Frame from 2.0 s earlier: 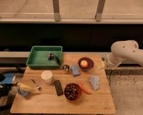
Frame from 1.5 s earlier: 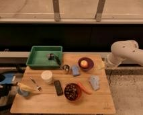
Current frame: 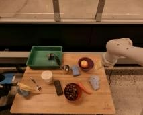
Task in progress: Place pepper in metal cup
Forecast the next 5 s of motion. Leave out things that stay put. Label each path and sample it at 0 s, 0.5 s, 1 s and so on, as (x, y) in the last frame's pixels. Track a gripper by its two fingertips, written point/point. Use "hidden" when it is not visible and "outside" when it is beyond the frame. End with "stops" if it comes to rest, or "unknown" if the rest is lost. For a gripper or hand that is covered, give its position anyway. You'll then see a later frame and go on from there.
red bowl of dark grapes: (73, 92) (73, 92) (73, 92) (73, 92) (73, 92) (73, 92) (73, 92) (73, 93) (72, 94) (72, 94) (71, 96)
robot's right gripper: (97, 68)/(111, 66) (88, 72)/(101, 69) (85, 77)/(97, 73) (84, 77)/(96, 74) (77, 81)/(88, 77) (78, 81)/(90, 77) (82, 79)/(94, 76) (82, 80)/(94, 77) (79, 81)/(91, 77) (76, 84)/(88, 80) (76, 86)/(88, 82)

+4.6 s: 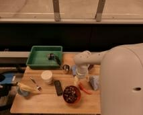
red chili pepper: (84, 89) (84, 89) (84, 89) (84, 89) (84, 89) (84, 89) (82, 91) (82, 91) (84, 88) (87, 81) (86, 75)
red bowl of dark grapes: (72, 95) (71, 96) (71, 97) (71, 97) (70, 98) stops
robot's right gripper: (76, 85)/(88, 80) (76, 86)/(88, 82) (77, 87)/(89, 82) (77, 87)/(89, 82) (75, 90)/(87, 85) (73, 91)/(85, 86) (76, 90)/(81, 88) (78, 88)/(79, 88) (81, 84)/(82, 84) (84, 77)/(85, 77) (85, 69)/(86, 69)

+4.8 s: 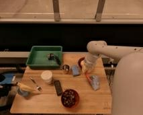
red chili pepper: (88, 78) (83, 70) (82, 69) (80, 68) (78, 67) (73, 64) (68, 63) (65, 64) (65, 65) (65, 66) (65, 66)
robot's right gripper: (86, 72)/(87, 72) (82, 65)/(83, 65) (79, 63)/(80, 62) (79, 63)/(80, 62) (77, 61)/(78, 61) (71, 59)/(72, 58) (67, 58)/(67, 58) (63, 59)/(64, 58) (62, 59)/(63, 59) (61, 61)/(66, 59) (60, 61)/(69, 59)

